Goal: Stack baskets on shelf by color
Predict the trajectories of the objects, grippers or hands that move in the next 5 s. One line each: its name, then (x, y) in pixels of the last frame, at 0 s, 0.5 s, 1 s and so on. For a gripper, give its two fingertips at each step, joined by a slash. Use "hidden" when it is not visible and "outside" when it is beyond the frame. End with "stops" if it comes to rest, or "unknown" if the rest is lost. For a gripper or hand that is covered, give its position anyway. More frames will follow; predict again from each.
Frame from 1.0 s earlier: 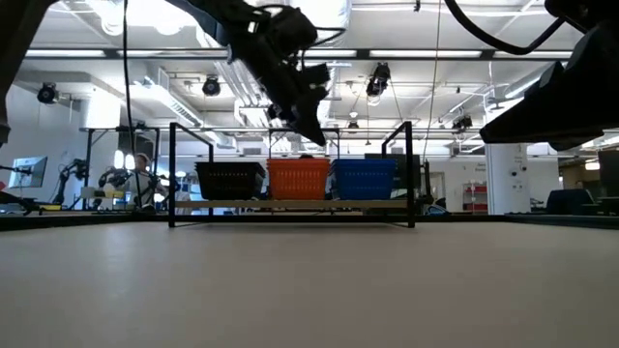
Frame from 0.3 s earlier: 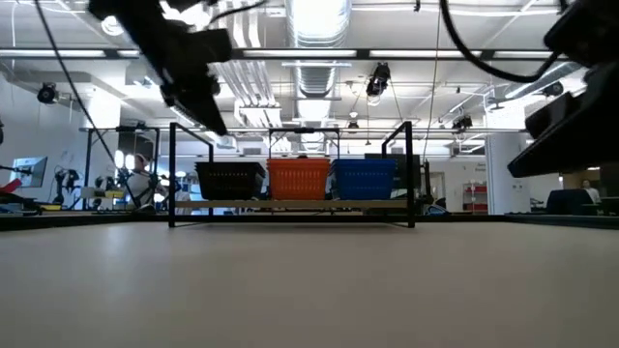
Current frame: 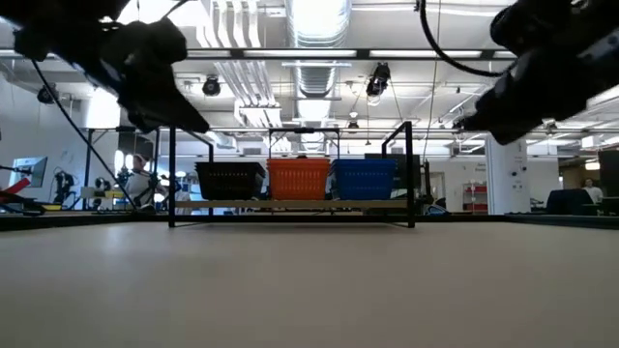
robot's left gripper: (209, 125)/(209, 125) (191, 94)/(191, 94) (166, 95)/(166, 95) (163, 103)/(163, 103) (158, 99)/(158, 99) (156, 104)/(156, 104) (156, 118)/(156, 118) (152, 112)/(152, 112) (155, 119)/(155, 119) (157, 120)/(157, 120) (151, 73)/(151, 73)
robot's right gripper: (463, 137)/(463, 137) (485, 99)/(485, 99) (508, 89)/(508, 89) (507, 90)/(507, 90) (496, 105)/(496, 105) (494, 112)/(494, 112) (495, 113)/(495, 113) (496, 110)/(496, 110) (494, 115)/(494, 115) (494, 113)/(494, 113) (492, 102)/(492, 102)

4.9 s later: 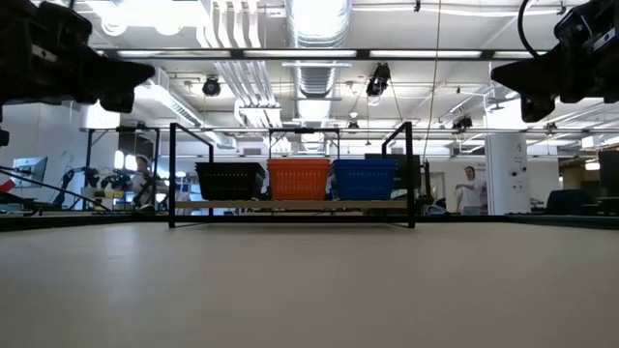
robot's left gripper: (152, 84)/(152, 84) (150, 61)/(150, 61) (147, 60)/(147, 60) (148, 63)/(148, 63) (156, 91)/(156, 91) (159, 107)/(159, 107) (157, 94)/(157, 94) (153, 71)/(153, 71) stops
robot's right gripper: (495, 101)/(495, 101) (479, 113)/(479, 113) stops

